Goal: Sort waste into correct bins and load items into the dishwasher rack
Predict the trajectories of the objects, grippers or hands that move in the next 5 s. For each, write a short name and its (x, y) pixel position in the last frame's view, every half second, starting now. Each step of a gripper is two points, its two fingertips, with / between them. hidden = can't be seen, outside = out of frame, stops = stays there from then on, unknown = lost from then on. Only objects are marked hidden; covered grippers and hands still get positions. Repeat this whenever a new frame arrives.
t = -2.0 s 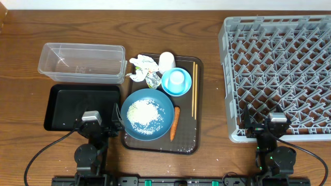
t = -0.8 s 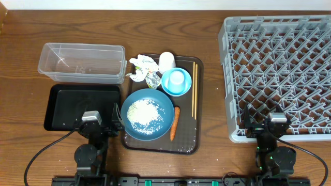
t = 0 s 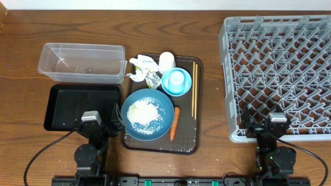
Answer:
robot's left gripper: (90, 107)/(116, 104) (128, 111)/(138, 112) (127, 121)/(142, 122) (123, 123)/(147, 120) (145, 117)/(171, 119) (153, 119)/(179, 125) (157, 116)/(177, 120) (160, 119)/(178, 124) (160, 118)/(173, 121) (159, 120)/(171, 123) (164, 121)/(168, 122)

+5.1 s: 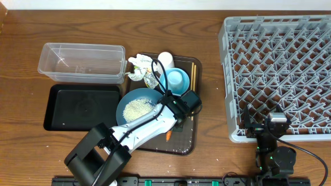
dark blue plate: (143, 113) (141, 118) (140, 108) (119, 99) (106, 91) (98, 89) (95, 88) (92, 87) (91, 87) (93, 86) (86, 88)
white rice: (140, 112) (138, 116) (139, 106) (116, 100) (107, 97) (102, 101) (97, 102) (93, 103) (89, 107) (89, 113) (90, 113)
robot's left gripper: (164, 122)/(167, 123) (166, 121)/(166, 121) (166, 113)/(166, 113) (144, 98)/(144, 98) (129, 79)/(130, 79) (115, 75)/(116, 75) (106, 73)/(107, 73) (94, 71)/(94, 71) (84, 70)/(84, 69) (85, 70)/(85, 70) (69, 75)/(69, 74)

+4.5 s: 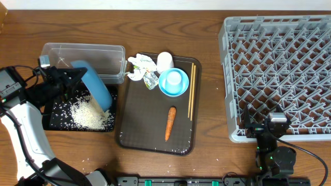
dark blue plate: (93, 86) (86, 88) (79, 90) (79, 91) (81, 95) (90, 97) (115, 103) (132, 111) (137, 112) (142, 116) (145, 119)
robot's left gripper: (85, 70)/(85, 70) (69, 75)/(69, 74) (67, 76)/(67, 75) (67, 77)/(66, 77) (68, 80)/(67, 79) (77, 83)/(77, 83) (120, 98)/(120, 98) (149, 109)/(150, 109) (158, 107)/(159, 107) (161, 109)/(166, 109) (157, 102)/(175, 103)

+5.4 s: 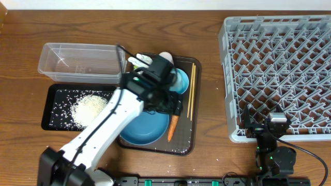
orange carrot: (174, 124) (173, 124) (173, 124) (174, 125) (176, 128) (178, 130) (178, 130) (179, 131) (177, 128) (159, 107) (97, 96)
robot's left gripper: (162, 107)/(182, 111) (173, 116)/(192, 123) (173, 110)/(191, 118) (172, 113)/(189, 121) (179, 120)/(192, 127) (171, 129)/(185, 136) (172, 128)/(186, 136) (176, 130)/(183, 134) (179, 130)/(184, 132) (157, 102)/(164, 103) (93, 95)/(98, 91)

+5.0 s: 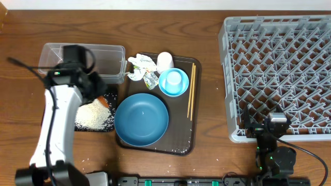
orange carrot: (97, 96) (88, 110) stops
robot's left gripper: (93, 95)/(98, 91) (81, 109)/(87, 104) (86, 106)/(92, 100) (119, 91)/(140, 83) (149, 105)/(172, 104) (149, 113)/(168, 113) (154, 126)/(173, 128) (159, 130)/(174, 134) (163, 136)/(172, 138) (164, 133)/(179, 136) (161, 112)/(187, 115)

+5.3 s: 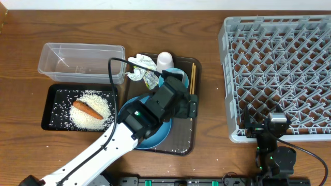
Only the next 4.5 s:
robot's left gripper: (173, 96)/(198, 99) (162, 79)/(188, 78) (161, 77)/(185, 78) (159, 75)/(183, 75) (127, 65)/(153, 60) (132, 72)/(153, 69) (138, 78)/(153, 76) (140, 83)/(152, 81) (145, 82)/(146, 82) (149, 80)/(150, 80)

